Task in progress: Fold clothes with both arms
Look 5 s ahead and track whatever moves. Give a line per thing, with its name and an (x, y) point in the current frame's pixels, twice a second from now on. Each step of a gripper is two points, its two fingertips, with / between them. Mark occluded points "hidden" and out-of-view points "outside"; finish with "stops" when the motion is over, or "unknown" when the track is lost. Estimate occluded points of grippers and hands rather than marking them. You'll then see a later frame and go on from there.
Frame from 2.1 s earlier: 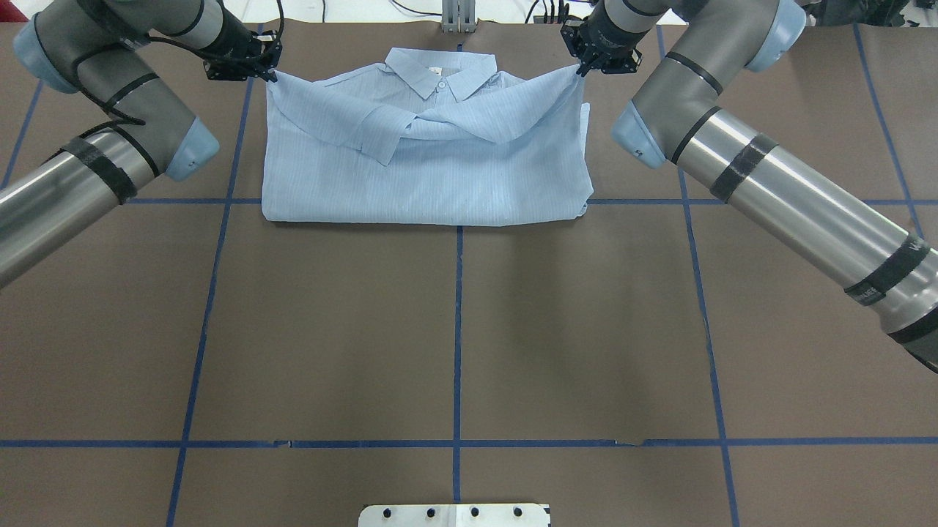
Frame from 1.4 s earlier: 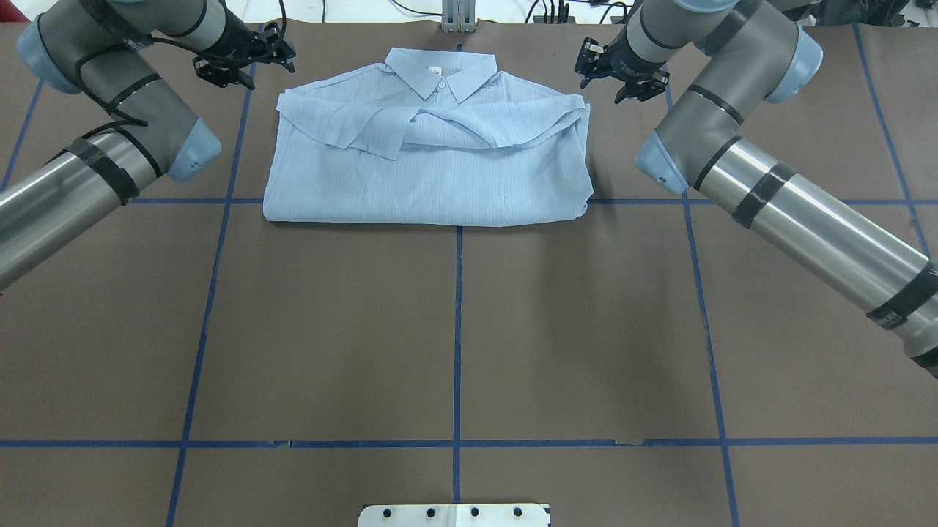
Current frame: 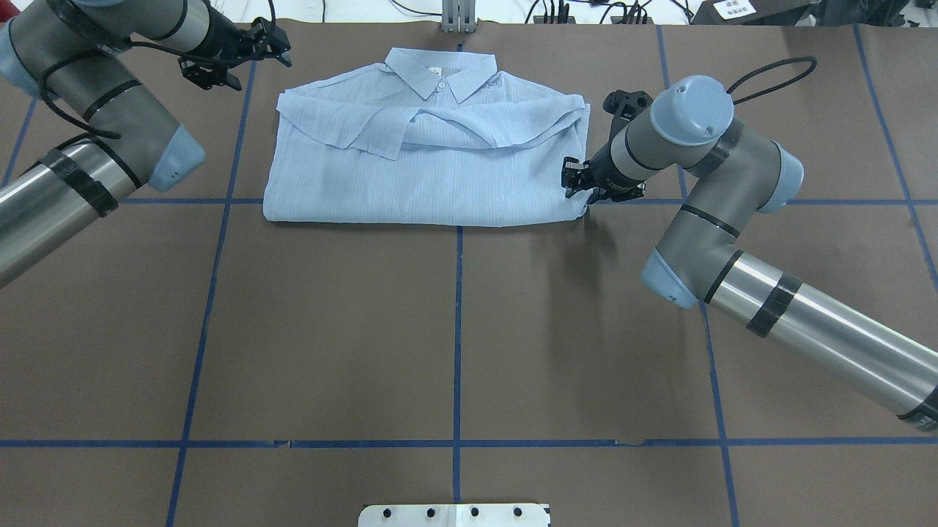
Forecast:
light blue collared shirt: (429, 151) (436, 156) (477, 185) (542, 245) (575, 322) (582, 362) stops
robot's left gripper: (241, 85)/(287, 64) (235, 91)/(280, 70) (223, 97)/(269, 76) (220, 106)/(266, 82) (226, 110)/(271, 85) (254, 134)/(300, 112) (339, 223)/(384, 199) (406, 305)/(450, 282) (393, 316)/(436, 295) (400, 314)/(430, 299) (419, 301)/(419, 301)
robot's right gripper: (568, 192)/(593, 199) (586, 195)/(587, 195) (620, 233)/(621, 233) (676, 364)/(677, 364) outside outside (583, 424)/(638, 428) (604, 335)/(657, 346) (606, 323)/(658, 336) stops

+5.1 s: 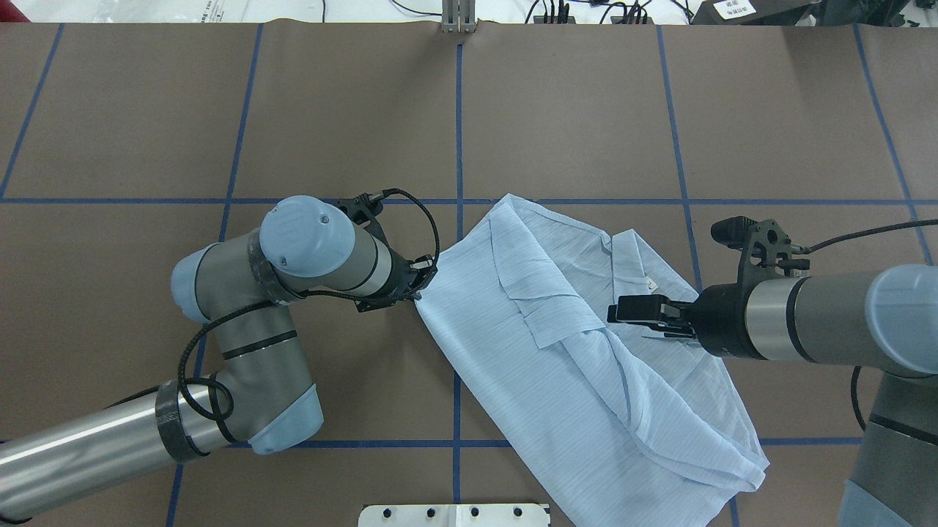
light blue collared shirt: (582, 362) (536, 335) (504, 302) (479, 264) stops
robot's left gripper: (415, 294)/(415, 294) (379, 227)/(379, 227) (391, 158)/(391, 158) (394, 116)/(394, 115) (386, 109)/(397, 104) (327, 130)/(372, 112) (274, 157)/(324, 142) (263, 164)/(315, 149) stops
robot's right gripper: (610, 315)/(663, 328) (616, 301)/(668, 316) (619, 290)/(671, 306) (616, 286)/(667, 302) (608, 284)/(659, 299) (550, 277)/(606, 289) (502, 305)/(561, 300) (475, 343)/(530, 325) (471, 361)/(523, 338) (473, 372)/(523, 348) (476, 379)/(525, 354)

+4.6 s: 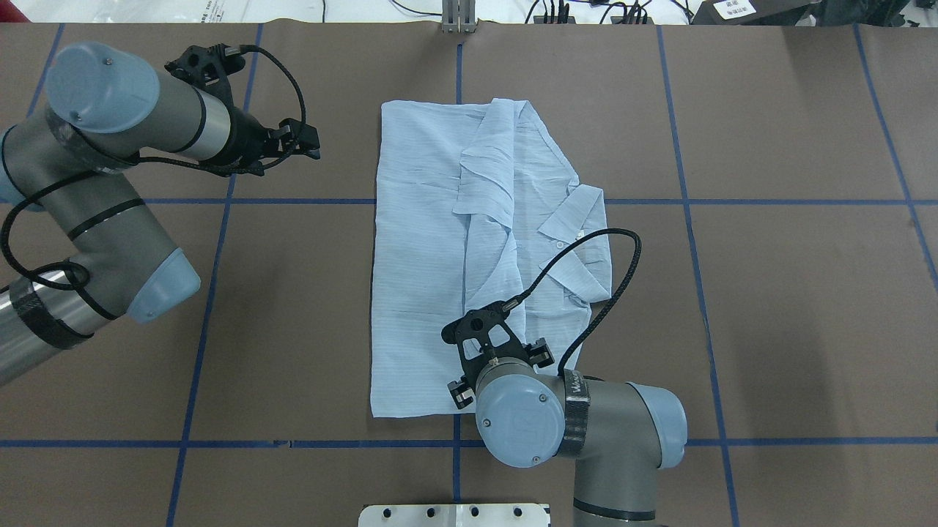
robot's left gripper: (264, 169)/(315, 154) (266, 170)/(317, 155) (268, 169)/(319, 154) (273, 170)/(324, 155) (281, 176)/(332, 160) (286, 178)/(337, 162) stops
robot's right gripper: (473, 374)/(523, 349) (478, 379)/(527, 354) (485, 376)/(534, 351) (499, 364)/(549, 340) (544, 364)/(594, 341) (607, 366)/(659, 343) (572, 319)/(626, 297) (507, 272)/(557, 251) (486, 248)/(534, 228) (503, 246)/(549, 225) (561, 224)/(607, 200)

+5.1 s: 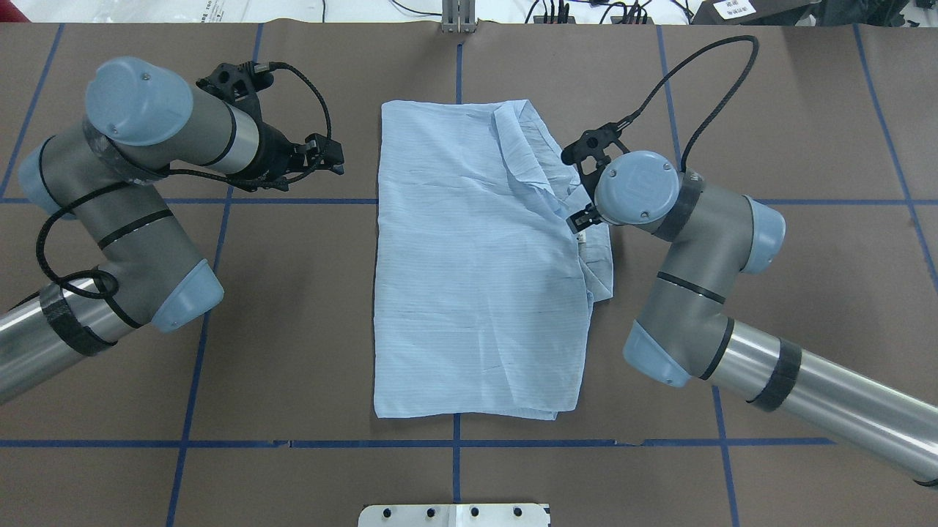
robot's left gripper: (289, 184)/(339, 169) (292, 184)/(342, 170) (300, 188)/(350, 174) (347, 256)/(398, 237) (366, 360)/(419, 339) (355, 394)/(408, 373) (364, 410)/(412, 392) (372, 414)/(412, 399) (372, 413)/(410, 399) (380, 411)/(409, 401) (384, 406)/(407, 398)
robot's right gripper: (585, 218)/(632, 193) (612, 197)/(660, 171) (594, 188)/(644, 164) (582, 216)/(635, 200) (591, 262)/(647, 260) (590, 288)/(647, 289) (591, 290)/(648, 291) (593, 290)/(650, 291) stops

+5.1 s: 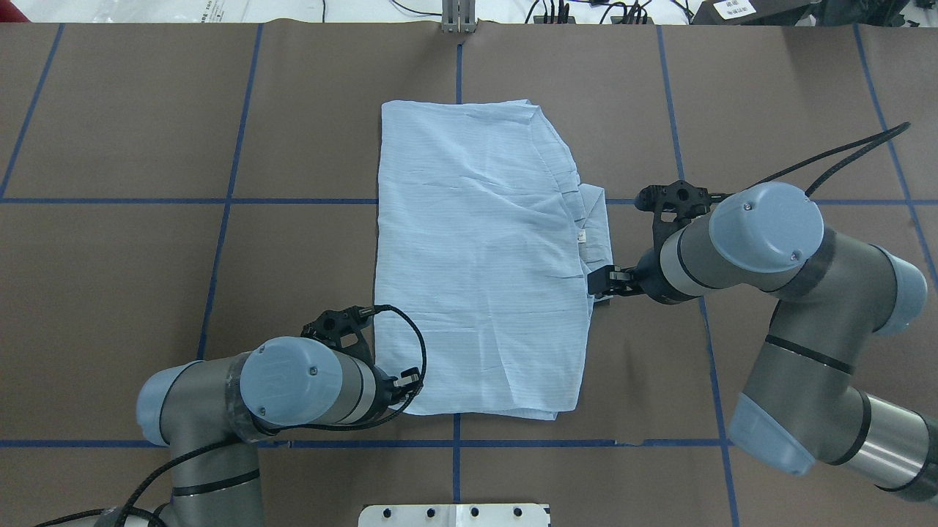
robot's right gripper: (599, 292)/(656, 293) (599, 292)/(656, 294) (598, 294)/(655, 296) (574, 317)/(630, 328) (539, 359)/(592, 384) (523, 390)/(575, 421) (524, 386)/(574, 417) (526, 389)/(575, 420) (527, 395)/(576, 425) (529, 397)/(576, 426) (531, 399)/(568, 421)

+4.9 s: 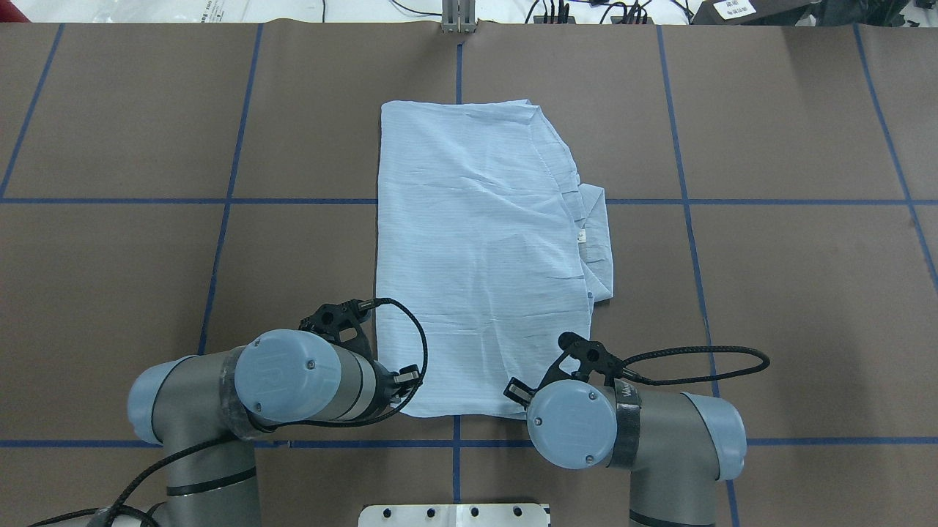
light blue collared shirt: (479, 262) (479, 262) (481, 263) (481, 263) (470, 308) (462, 343) (463, 318) (463, 295) (463, 281) (463, 273) (464, 270)
robot's left gripper: (394, 395)/(395, 394) (393, 394)/(394, 394) (396, 393)/(397, 393) (399, 400)/(399, 400) (378, 453)/(379, 452) (351, 474)/(352, 474) (354, 365)/(355, 365) (354, 284)/(355, 284) (357, 226)/(358, 226) (356, 211)/(356, 210) (363, 207)/(364, 207)
robot's right gripper: (529, 398)/(572, 424) (545, 407)/(550, 409) (540, 398)/(540, 398) (532, 395)/(533, 395) (525, 441)/(526, 441) (524, 455)/(525, 456) (520, 343)/(520, 344) (517, 262)/(518, 263) (505, 206)/(505, 206) (501, 189)/(501, 189) (503, 189)/(503, 189)

